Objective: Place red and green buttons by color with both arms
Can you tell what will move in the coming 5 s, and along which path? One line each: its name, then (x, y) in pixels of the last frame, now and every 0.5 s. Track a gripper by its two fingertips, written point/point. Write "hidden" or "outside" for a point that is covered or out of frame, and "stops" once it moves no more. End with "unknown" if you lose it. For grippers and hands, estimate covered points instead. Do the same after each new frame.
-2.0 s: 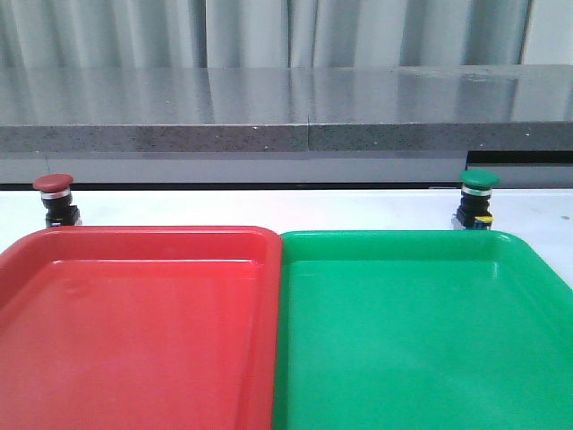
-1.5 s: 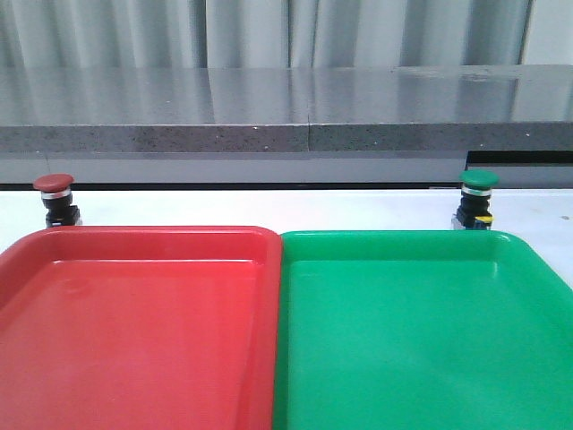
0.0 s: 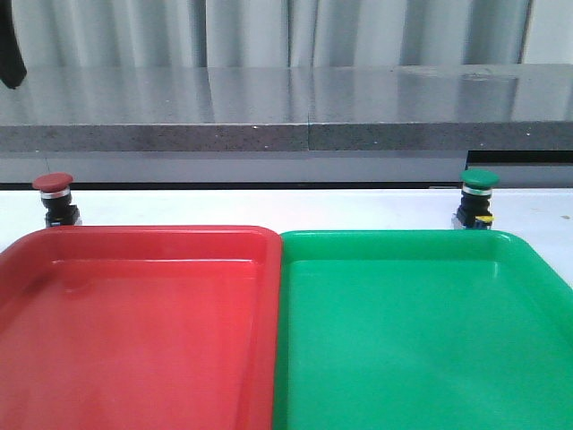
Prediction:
red push button: (58, 203) (58, 203) (58, 203) (56, 186) (52, 156) (57, 163) (75, 225) (88, 275) (82, 281) (73, 288) (66, 294)
robot's left gripper: outside/(11, 86) (13, 149)/(76, 142) (37, 201)/(96, 194) (55, 195)/(85, 191) (55, 190)/(82, 187) (57, 98)/(86, 94) (97, 188)/(129, 184) (87, 248)/(122, 246) (77, 258)/(112, 256) (68, 258)/(121, 256) (64, 223)/(119, 220)

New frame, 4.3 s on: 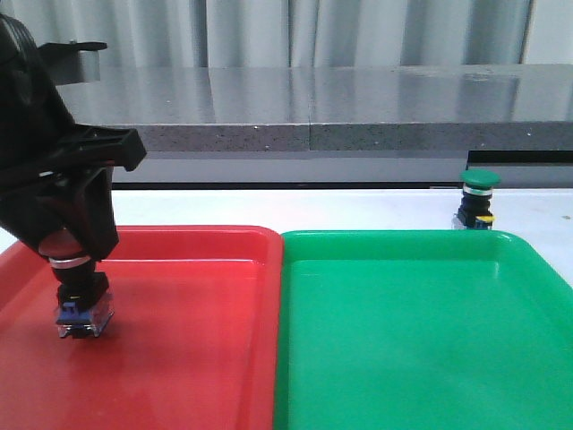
red push button: (78, 284) (66, 294) stops
robot's left gripper: (74, 258)/(114, 256) (67, 250)/(123, 247) (52, 150)/(97, 145) outside outside outside outside outside outside stops

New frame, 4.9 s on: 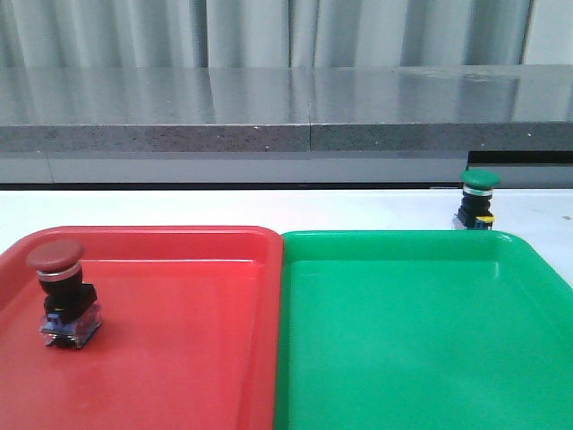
green push button: (476, 202) (476, 202) (476, 202) (476, 202) (474, 171) (471, 139) (443, 122) (406, 202) (404, 273) (406, 286) (406, 286)
robot's right gripper: outside outside (540, 99)/outside (468, 155)/(534, 157) (447, 192)/(501, 196) (451, 166)/(486, 169) (424, 80)/(462, 86) (373, 163)/(417, 168) (379, 261)/(426, 265) (365, 260)/(437, 265) (398, 155)/(459, 159)

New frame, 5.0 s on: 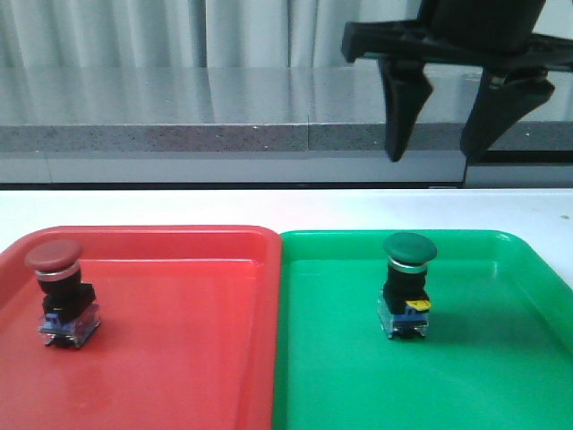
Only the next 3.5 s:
robot's right gripper: (398, 155)/(459, 159) (561, 75)/(561, 75) outside outside outside outside outside outside

